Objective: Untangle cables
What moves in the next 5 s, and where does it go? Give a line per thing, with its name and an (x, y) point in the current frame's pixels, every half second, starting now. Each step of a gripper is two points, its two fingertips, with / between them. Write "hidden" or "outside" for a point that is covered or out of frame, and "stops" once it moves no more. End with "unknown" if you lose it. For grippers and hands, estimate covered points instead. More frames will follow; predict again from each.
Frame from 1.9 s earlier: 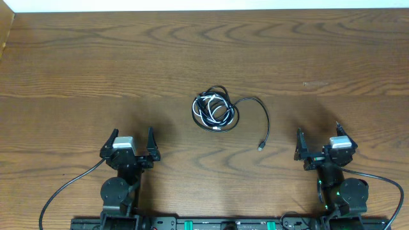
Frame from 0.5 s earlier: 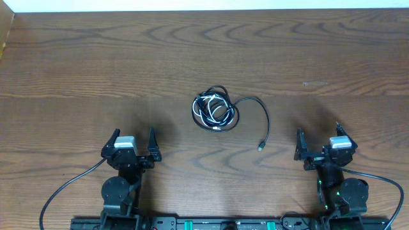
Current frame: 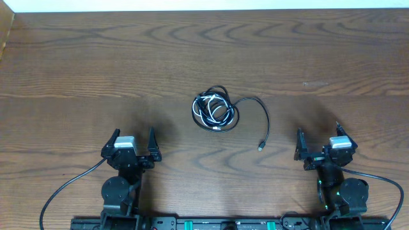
left gripper: (118, 129)/(152, 127) (118, 129)/(152, 127) (118, 129)/(152, 127) (118, 130)/(153, 128) (120, 131)/(155, 129) (121, 133)/(157, 131) (123, 134)/(158, 133) (124, 134)/(159, 134) (127, 134)/(161, 134) (128, 131)/(162, 132) (129, 124)/(163, 125)

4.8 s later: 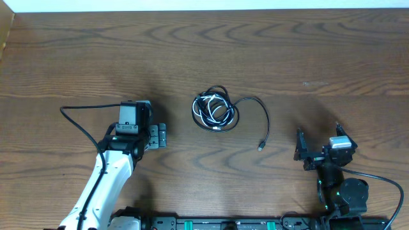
left gripper: (128, 129)/(162, 130) (129, 117)/(163, 116) (130, 105)/(165, 102) (134, 100)/(168, 98) (146, 98)/(180, 102) (157, 99)/(190, 107) (158, 99)/(192, 107) (158, 99)/(192, 108) (158, 100)/(192, 109) stops

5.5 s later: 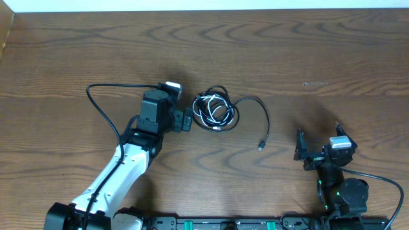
black cable: (223, 111) (223, 111) (223, 111) (223, 111) (223, 111) (223, 111) (223, 112) (227, 111) (241, 102) (243, 99) (244, 106)
white cable: (213, 111) (213, 111) (213, 111) (213, 111) (213, 111) (213, 111) (214, 111) (219, 109) (234, 97) (246, 87) (243, 96)
left gripper: (156, 102)/(190, 110) (159, 106)/(193, 113) (166, 111)/(199, 116) (172, 110)/(205, 113) (171, 108)/(204, 111) (169, 108)/(203, 111) (169, 108)/(203, 111) (169, 108)/(203, 111) (171, 110)/(205, 113) (178, 108)/(211, 113) (190, 98)/(217, 111)
right gripper: (299, 128)/(337, 122) (299, 128)/(337, 122) (299, 127)/(337, 121) (285, 116)/(318, 105) (252, 99)/(271, 86) (232, 101)/(241, 92) (227, 107)/(233, 96) (232, 105)/(234, 102) (247, 96)/(248, 92) (254, 89)/(255, 85) (250, 91)/(251, 88)

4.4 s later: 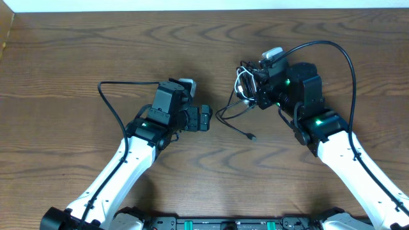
black cable: (243, 97) (244, 105) (246, 113) (245, 115) (244, 114) (244, 110) (243, 105) (246, 102) (246, 109) stops
white cable: (246, 86) (244, 94) (242, 103) (240, 105) (239, 104) (240, 100) (240, 97) (242, 95) (241, 100) stops
left gripper: (175, 110)/(210, 114) (188, 100)/(216, 111) (201, 90)/(222, 108) (212, 93)/(223, 107) (219, 102)/(222, 106) (219, 102)/(221, 105) (217, 100)/(220, 103) (219, 97)/(221, 100) (217, 99)/(220, 102) (214, 105)/(217, 108) (212, 105)/(214, 107)
right gripper: (254, 89)/(256, 85) (251, 91)/(252, 87) (247, 93)/(248, 90) (245, 96)/(246, 93) (246, 98)/(249, 93) (256, 88)/(271, 74) (265, 89)/(288, 78) (260, 99)/(278, 84) (252, 104)/(262, 90) (254, 99)/(259, 94) (257, 94)/(260, 92)

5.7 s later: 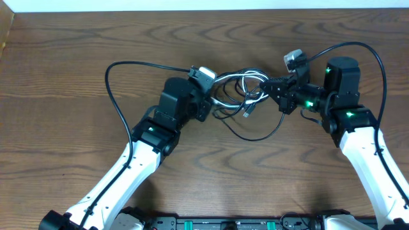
black cable: (244, 100) (250, 110) (250, 112) (246, 108) (240, 101) (239, 95) (240, 90) (242, 91) (244, 94) (237, 94) (221, 90)
white cable: (241, 89) (245, 102) (244, 106) (244, 100) (241, 89) (237, 82) (236, 78) (239, 79) (241, 81) (231, 79) (208, 73)
left gripper: (208, 98)/(212, 100) (208, 87)/(228, 108) (224, 99)/(232, 111) (230, 104)/(231, 108) (223, 99)/(225, 103) (219, 97)/(221, 100) (218, 96)/(220, 99) (220, 98)/(223, 101) (223, 100)/(225, 103) (214, 97)/(217, 100) (193, 90)/(196, 92)
right gripper: (259, 86)/(261, 83) (253, 94)/(254, 91) (253, 99)/(254, 96) (259, 94)/(267, 81) (261, 96)/(270, 76) (251, 105)/(258, 83) (234, 112)/(244, 91) (228, 113)/(236, 96) (230, 107)/(235, 97) (237, 101)/(238, 99) (248, 102)/(249, 99)

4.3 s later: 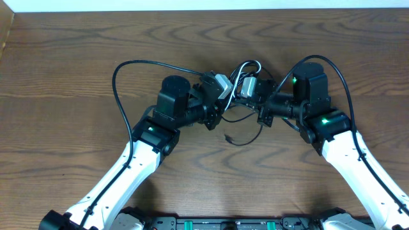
black cable: (243, 95) (228, 92) (212, 88) (196, 84) (210, 91) (233, 104) (233, 101) (233, 103) (232, 105) (233, 102) (235, 100)
white cable: (240, 81) (217, 76) (195, 70) (172, 65) (194, 73) (224, 86) (222, 88) (218, 89) (217, 87) (221, 85) (223, 84)
left gripper: (222, 100)/(225, 103) (202, 93)/(204, 95) (181, 86)/(184, 88) (160, 79)/(164, 80) (180, 87)/(183, 88) (204, 96)/(207, 99) (201, 99)/(203, 102) (198, 101)/(200, 104) (199, 99)/(202, 102) (203, 96)/(206, 99) (205, 96)/(208, 99)
right gripper: (233, 101)/(234, 98) (243, 102)/(245, 99) (254, 102)/(256, 100) (265, 103)/(267, 100) (247, 101)/(261, 87) (244, 89)/(246, 80) (252, 78)/(253, 74) (262, 81)/(273, 78) (262, 90)/(281, 82) (241, 94)/(255, 79) (221, 100)/(232, 84)

